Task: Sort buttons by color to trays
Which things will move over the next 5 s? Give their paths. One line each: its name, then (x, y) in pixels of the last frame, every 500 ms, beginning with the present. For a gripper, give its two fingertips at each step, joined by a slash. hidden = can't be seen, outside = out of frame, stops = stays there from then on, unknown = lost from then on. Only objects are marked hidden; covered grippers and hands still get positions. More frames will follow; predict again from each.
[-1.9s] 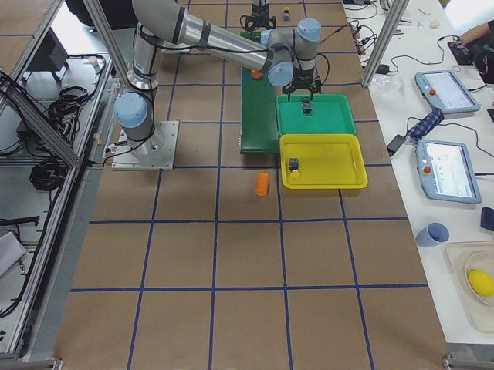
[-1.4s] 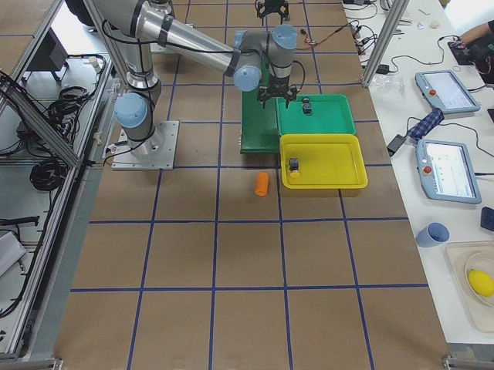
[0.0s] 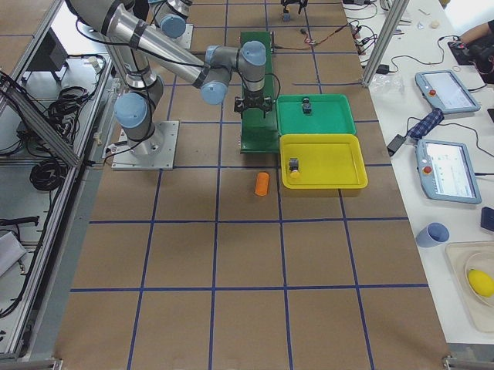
black button with yellow cap: (286, 14) (286, 14) (286, 14) (282, 12) (275, 9) (267, 16) (258, 29) hidden hidden (255, 43) hidden
robot's left gripper: (296, 18)/(283, 16) (292, 19)/(278, 16) (289, 20)/(280, 18) (287, 18)/(281, 17) (280, 13)/(273, 11) (266, 20)/(260, 18) (260, 34)/(253, 33) (258, 43)/(251, 42) (265, 43)/(252, 43) (275, 27)/(259, 29) (272, 7)/(258, 11)

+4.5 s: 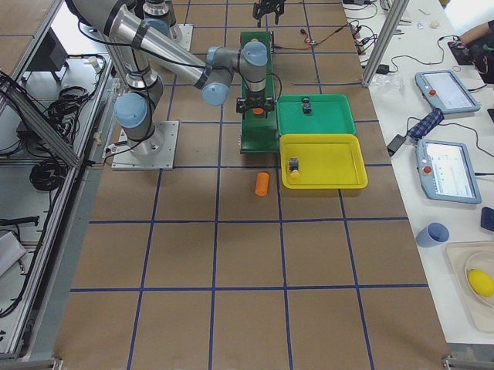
orange cylinder with white print: (258, 106) (258, 109) (258, 111) (258, 114) (258, 117) (259, 120) (259, 123) (259, 126) (259, 129) (259, 133) (259, 136)
robot's left gripper: (275, 26)/(259, 28) (272, 6)/(258, 9) outside/(257, 2) outside/(253, 2) outside outside outside outside outside stops

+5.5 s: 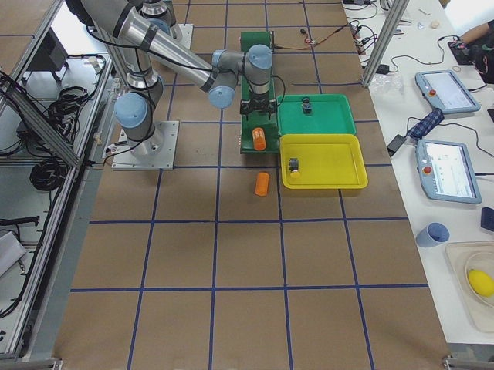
black button with green cap: (262, 109) (262, 111) (263, 113) (265, 114) (271, 115) (288, 119) (296, 121) (293, 124) stops
black button with yellow cap: hidden hidden hidden hidden (255, 85) hidden hidden hidden hidden hidden (258, 109)
orange cylinder with white print: (259, 139) (259, 146) (260, 153) (265, 163) (269, 172) stops
robot's right gripper: (248, 120)/(268, 119) (248, 119)/(268, 118) (249, 118)/(269, 117) (253, 119)/(267, 119) (268, 119)/(277, 119) (289, 121)/(299, 120) (291, 125)/(300, 125) (277, 116)/(298, 116) (253, 115)/(274, 114) (243, 116)/(263, 116) (243, 114)/(263, 115)

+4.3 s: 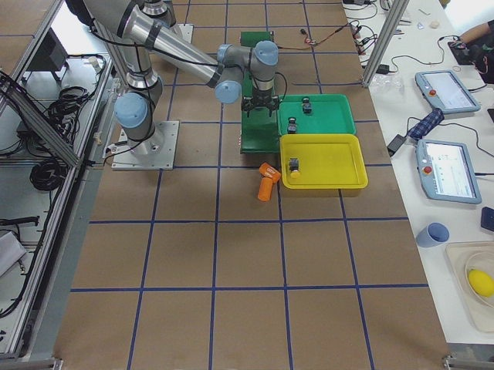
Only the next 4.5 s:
black button with yellow cap: hidden (258, 109) (258, 110) (261, 111) (265, 112) (270, 113) (292, 118) (298, 132) (304, 146) (306, 153)
robot's right gripper: (246, 116)/(267, 116) (242, 115)/(262, 116) (244, 114)/(264, 114) (245, 115)/(264, 115) (252, 116)/(262, 117) (269, 115)/(278, 115) (288, 122)/(297, 123) (301, 141)/(310, 141) (297, 137)/(317, 137) (281, 93)/(303, 99)

